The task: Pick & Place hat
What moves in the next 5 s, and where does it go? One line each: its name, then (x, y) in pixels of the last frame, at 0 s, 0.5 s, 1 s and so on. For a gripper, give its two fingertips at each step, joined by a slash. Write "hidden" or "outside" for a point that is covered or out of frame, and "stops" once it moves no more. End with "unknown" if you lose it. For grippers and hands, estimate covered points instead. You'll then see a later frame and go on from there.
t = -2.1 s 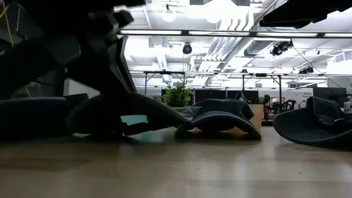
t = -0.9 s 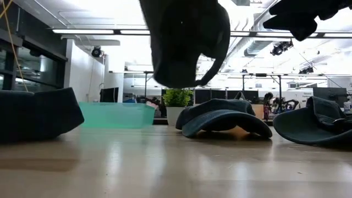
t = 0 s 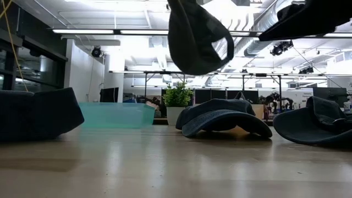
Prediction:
gray baseball cap: (199, 30) (208, 30) (210, 29) (212, 28) (212, 29) (209, 30) (214, 47) (218, 64) (218, 79) (216, 93) (222, 103)
robot's left gripper: outside outside outside outside outside outside outside outside (132, 22)/(150, 24) (109, 48)/(127, 46) (112, 59)/(129, 57)
robot's right gripper: (267, 36)/(259, 38) (244, 19)/(244, 14) (225, 24)/(227, 17) (209, 10)/(211, 4) (196, 17)/(198, 11) (199, 14)/(199, 14) (200, 17)/(200, 17) (210, 46)/(210, 45) (220, 69)/(220, 69) (228, 86)/(228, 85) (238, 98)/(237, 98)

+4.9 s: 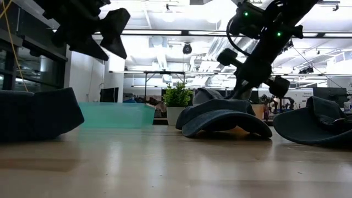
gray baseball cap: (221, 102) (223, 106) (223, 107) (223, 106) (226, 105) (228, 105) stops
robot's left gripper: (110, 58)/(127, 56) (121, 60)/(137, 57) (125, 59)/(141, 55) (125, 60)/(141, 56) (124, 60)/(140, 57) (127, 59)/(142, 55) (127, 60)/(143, 55) (126, 62)/(141, 58) (132, 60)/(147, 54) (143, 59)/(158, 52) (160, 59)/(174, 50)
robot's right gripper: (235, 96)/(235, 96) (242, 99)/(240, 98) (238, 96)/(235, 94) (237, 96)/(231, 92) (235, 89)/(223, 77) (236, 82)/(224, 70) (246, 73)/(237, 61) (249, 53)/(251, 38) (258, 65)/(265, 61) (272, 80)/(272, 79) (273, 89)/(273, 89)

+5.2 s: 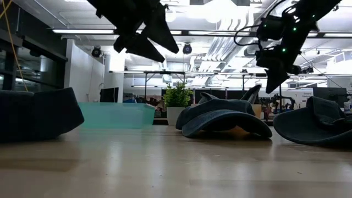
gray baseball cap: (229, 107) (225, 108) (219, 111) stops
robot's left gripper: (163, 60)/(177, 51) (166, 60)/(179, 51) (166, 60)/(180, 50) (167, 59)/(180, 49) (167, 60)/(181, 49) (161, 66)/(174, 58) (155, 71)/(167, 65) (156, 70)/(169, 63) (157, 70)/(170, 62) stops
robot's right gripper: (268, 92)/(268, 92) (248, 94)/(248, 94) (233, 106)/(233, 106) (233, 106)/(233, 106) (240, 95)/(243, 95) (250, 86)/(255, 87) (261, 62)/(257, 69) (266, 76)/(256, 75) (259, 106)/(246, 95) (249, 121)/(239, 104) (239, 120)/(234, 104)

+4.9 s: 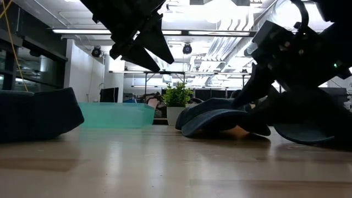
dark blue denim cap: (222, 117) (212, 116) (207, 97) (208, 54) (207, 28) (194, 17) (181, 6) hidden hidden hidden hidden
robot's left gripper: (158, 69)/(171, 61) (158, 69)/(172, 60) (163, 61)/(176, 53) (168, 28)/(180, 20) (164, 17)/(178, 8) (175, 3)/outside outside outside outside outside outside
robot's right gripper: (239, 121)/(234, 104) (234, 111)/(233, 107) (235, 72)/(235, 71) (246, 15)/(246, 15) outside outside outside outside outside outside outside

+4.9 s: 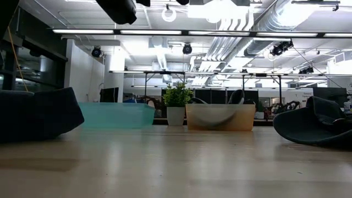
dark blue denim cap: hidden hidden hidden hidden hidden (138, 32) (127, 53) (123, 74) (122, 94) (123, 103) (120, 105)
robot's left gripper: outside outside outside outside (179, 28)/(180, 28) (113, 43)/(114, 43) (114, 62)/(114, 62) (104, 77)/(104, 77) (105, 96)/(106, 96) (105, 104)/(106, 104) (97, 106)/(106, 104)

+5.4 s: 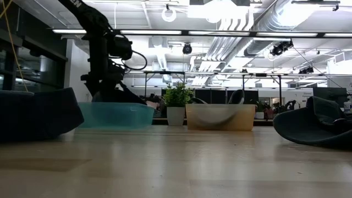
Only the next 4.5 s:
robot's left gripper: (98, 101)/(106, 103) (102, 91)/(108, 98) (106, 93)/(111, 97) (110, 95)/(111, 95) (107, 89)/(111, 91) (101, 73)/(103, 76) (97, 63)/(100, 64) (63, 47)/(66, 46) (37, 43)/(41, 43) (15, 53)/(18, 56)
robot's right gripper: outside outside outside outside outside outside outside outside outside/(257, 1) outside/(253, 1)

